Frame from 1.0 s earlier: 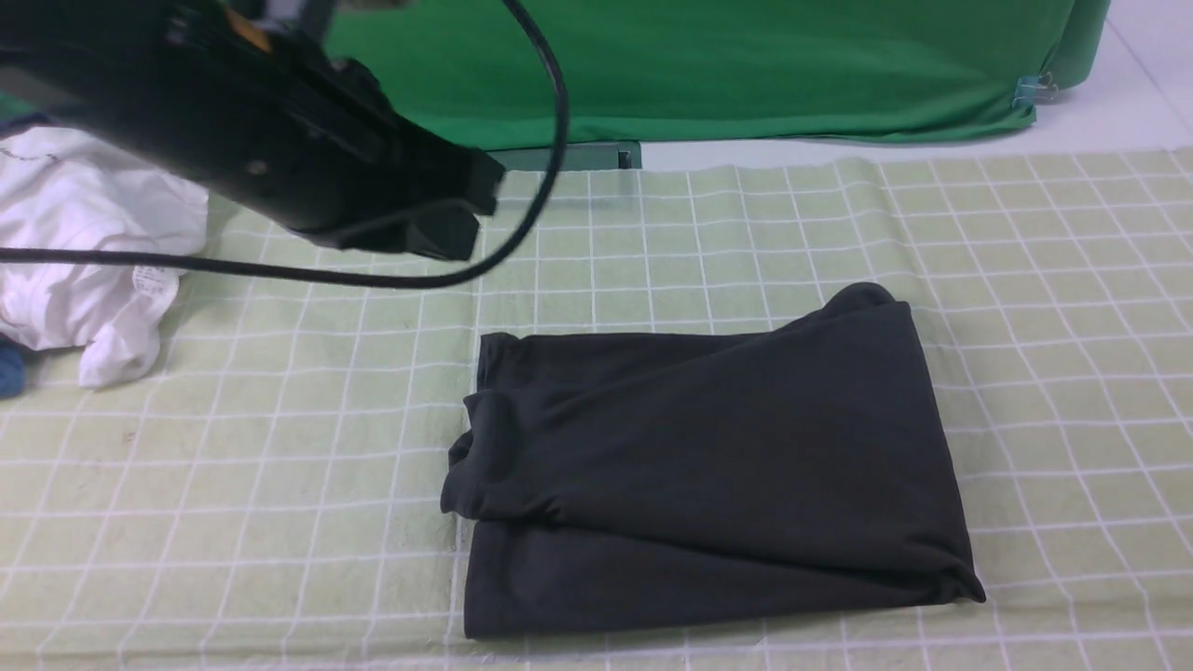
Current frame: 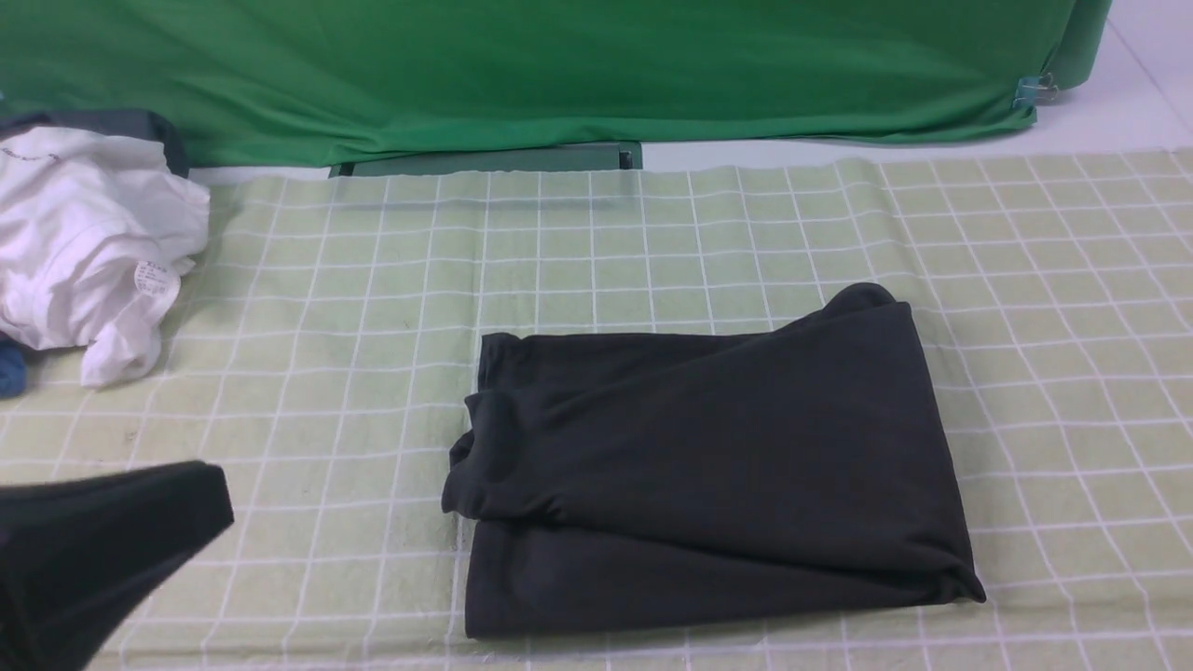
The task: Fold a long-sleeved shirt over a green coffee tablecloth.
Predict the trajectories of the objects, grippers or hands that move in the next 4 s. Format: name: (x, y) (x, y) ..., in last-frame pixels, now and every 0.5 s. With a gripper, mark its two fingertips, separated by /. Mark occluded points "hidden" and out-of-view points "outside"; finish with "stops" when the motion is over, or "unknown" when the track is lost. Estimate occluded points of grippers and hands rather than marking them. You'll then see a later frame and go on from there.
robot's left gripper: (206, 491)/(207, 492) (178, 415)/(180, 415) (173, 407)/(175, 408) (85, 406)/(88, 407) outside (65, 554)/(68, 554) (56, 563)/(59, 563) stops

